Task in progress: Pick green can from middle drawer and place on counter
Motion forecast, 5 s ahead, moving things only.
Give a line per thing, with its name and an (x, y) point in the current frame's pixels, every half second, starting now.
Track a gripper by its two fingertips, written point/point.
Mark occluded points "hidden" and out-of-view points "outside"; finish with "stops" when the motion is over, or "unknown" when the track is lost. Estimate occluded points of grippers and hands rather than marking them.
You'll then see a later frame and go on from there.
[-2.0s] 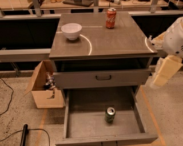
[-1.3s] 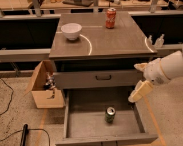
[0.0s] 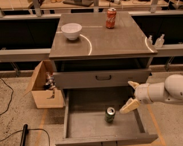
green soda can: (110, 115) (110, 115) (110, 115) (110, 115) (110, 115) (110, 115) (110, 115) (114, 113) (121, 106) (129, 95) (136, 81)
robot gripper: (121, 112)/(128, 82) (118, 116)/(125, 88) (116, 120)/(122, 93) (114, 123)/(119, 98) (111, 125)/(117, 100) (109, 125)/(113, 103) (107, 120)/(110, 108) (110, 117)/(113, 107) (117, 108)/(120, 99) (126, 96)/(129, 87) (132, 82)/(136, 73)

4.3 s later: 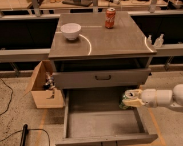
green soda can: (127, 100) (134, 86) (140, 72) (146, 58) (153, 45) (148, 37) (140, 34) (135, 35) (132, 37) (129, 38) (128, 38)
robot gripper: (123, 101)/(126, 92) (130, 87)/(133, 78) (136, 73)/(140, 64) (143, 58)/(147, 49) (149, 46)/(153, 36) (144, 38)/(148, 28) (137, 35)/(141, 27) (131, 35)/(135, 27) (128, 38)/(132, 29) (130, 40)/(135, 30) (140, 43)/(148, 28)

